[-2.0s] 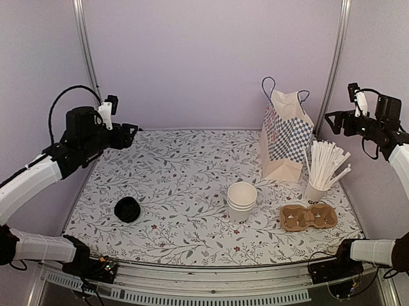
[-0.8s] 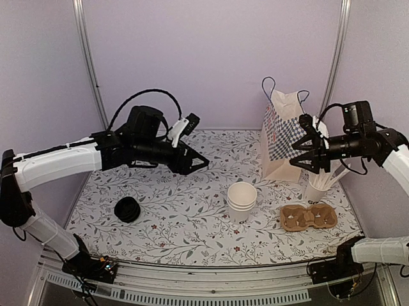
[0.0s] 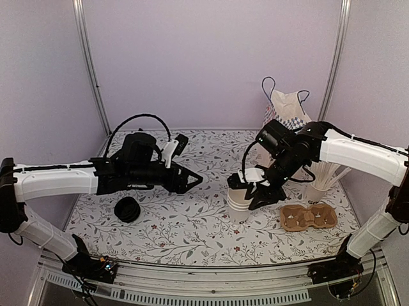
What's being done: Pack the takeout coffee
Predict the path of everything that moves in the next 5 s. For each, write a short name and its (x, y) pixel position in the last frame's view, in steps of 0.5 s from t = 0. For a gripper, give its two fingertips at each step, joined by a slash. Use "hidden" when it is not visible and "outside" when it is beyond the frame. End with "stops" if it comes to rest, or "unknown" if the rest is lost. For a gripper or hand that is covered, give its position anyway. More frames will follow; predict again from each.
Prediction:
white paper cup: (242, 199) (242, 199) (241, 198) (235, 189) (226, 176) (224, 175) (224, 174) (224, 172) (224, 170) stops
stack of white paper cups: (241, 206) (241, 206) (240, 205) (234, 196) (225, 183) (223, 182) (222, 181) (223, 179) (222, 177) stops
robot's left gripper: (189, 173)/(202, 180) (189, 175)/(202, 182) (189, 179)/(201, 186) (191, 187)/(203, 187) (205, 181)/(216, 177) (212, 179)/(221, 173) (206, 178)/(214, 172) (212, 175)/(218, 170) (212, 175)/(218, 170) stops
robot's right gripper: (250, 209)/(247, 199) (247, 211)/(245, 204) (244, 205)/(244, 205) (237, 187)/(237, 187) (224, 176)/(224, 176) (224, 176)/(224, 176) (223, 175)/(223, 175) (223, 173)/(223, 173) stops

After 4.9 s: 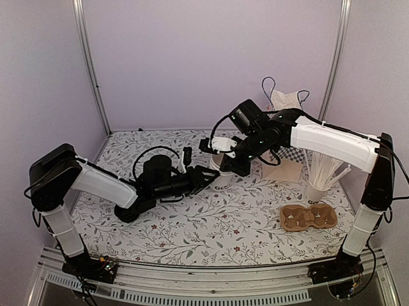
white paper cup: (222, 168) (221, 171) (221, 168) (220, 151) (246, 172) (253, 194) (251, 194) (251, 196) (238, 200) (226, 204) (217, 207)
stack of white paper cups: (221, 175) (220, 178) (219, 182) (217, 180) (216, 179) (216, 178) (216, 178) (211, 177) (175, 171) (137, 165) (110, 162)
robot's left gripper: (213, 178)/(219, 173) (213, 178)/(218, 173) (210, 180)/(214, 175) (200, 179)/(206, 173) (198, 146)/(210, 144) (200, 163)/(209, 165) (203, 163)/(208, 164) (202, 165)/(202, 165) (132, 138)/(133, 138) (100, 153)/(102, 153) (98, 156)/(106, 154)
robot's right gripper: (221, 170)/(221, 169) (221, 172)/(221, 172) (220, 170)/(220, 170) (218, 154)/(218, 154) (252, 168)/(252, 168) (259, 196)/(259, 196) (256, 196)/(256, 196) (255, 198)/(255, 198) (254, 198)/(254, 198) (231, 201)/(231, 201) (220, 214)/(220, 213)

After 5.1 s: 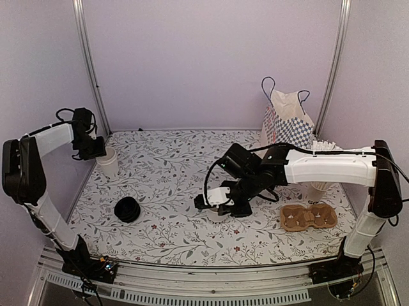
black cup lid: (127, 208) (127, 208) (127, 208) (127, 208) (127, 208) (127, 208) (125, 205) (140, 169) (162, 148) (179, 136) (191, 128)
robot's left gripper: (95, 156)/(105, 154) (93, 135)/(107, 133) (122, 180)/(135, 181) (127, 205)/(138, 209) (130, 207)/(138, 210) (133, 206)/(138, 208) (134, 207)/(135, 207) (148, 172)/(149, 172) (188, 124)/(188, 124) (189, 123)/(188, 123) (187, 126)/(186, 126)
robot's right gripper: (220, 214)/(220, 213) (220, 211)/(218, 200) (256, 193)/(257, 183) (253, 193)/(254, 184) (253, 193)/(254, 184) (253, 194)/(254, 184) (253, 194)/(253, 184) (252, 192)/(253, 182) (230, 159)/(228, 129) (206, 155)/(209, 126) (197, 148)/(200, 119)

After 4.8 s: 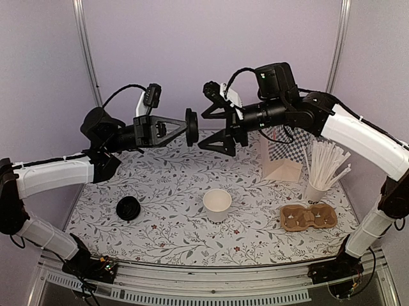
white paper cup: (217, 205) (217, 205) (217, 205) (217, 205) (217, 205) (217, 205) (225, 207) (231, 208) stops
black cup lid: (191, 128) (192, 129) (192, 131) (200, 148) (217, 167) (227, 188) (230, 195) (232, 199) stops
robot's left gripper: (187, 125)/(187, 124) (186, 126)/(185, 125) (188, 128)/(187, 128) (186, 133)/(184, 132) (179, 170)/(186, 168) (192, 201)/(199, 200) (210, 213)/(217, 212) stops
robot's right gripper: (199, 146)/(203, 117) (193, 152)/(196, 123) (193, 145)/(196, 125) (203, 161)/(205, 141) (224, 179)/(219, 158) (235, 197)/(228, 179) (233, 203)/(224, 185) (241, 205)/(232, 187) stops

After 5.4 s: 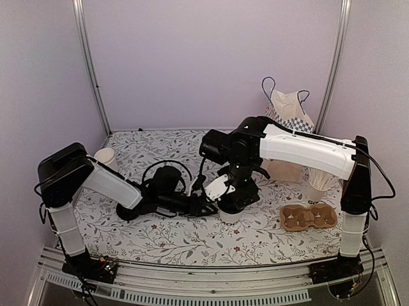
robot's left gripper: (211, 212)/(217, 211) (202, 206)/(209, 206) (203, 193)/(211, 190) (212, 197)/(221, 193) (215, 199)/(223, 196) (216, 200)/(224, 197) (215, 201)/(219, 198) (216, 197)/(220, 195) (216, 196)/(221, 194) (209, 185)/(218, 183) (205, 185)/(215, 184)
robot's right gripper: (242, 207)/(230, 185) (246, 200)/(234, 176) (248, 182)/(250, 171) (246, 192)/(249, 186) (243, 192)/(245, 188) (241, 195)/(244, 192) (240, 197)/(242, 195) (241, 200)/(242, 198) (241, 200)/(242, 198) (245, 203)/(246, 200) (245, 196)/(247, 191)

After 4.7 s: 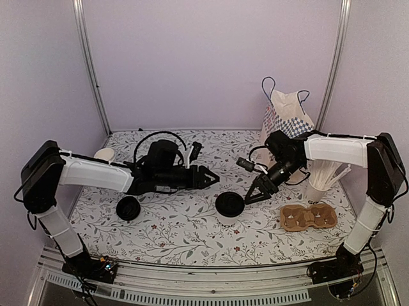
robot's left gripper: (210, 180)/(218, 179) (205, 197)/(217, 197) (208, 207)/(222, 208) (200, 195)/(213, 196) (198, 196)/(211, 195) (209, 208)/(219, 205) (215, 209)/(224, 206) (211, 202)/(220, 199) (211, 202)/(220, 199) (212, 204)/(220, 201) (215, 200)/(220, 198)
robot's right gripper: (246, 203)/(247, 199) (241, 187)/(243, 181) (229, 197)/(231, 191) (237, 203)/(238, 196) (241, 203)/(244, 196) (242, 201)/(245, 195) (245, 203)/(247, 196) (249, 206)/(250, 199) (249, 199)/(251, 195) (245, 199)/(247, 198) (244, 201)/(246, 201)

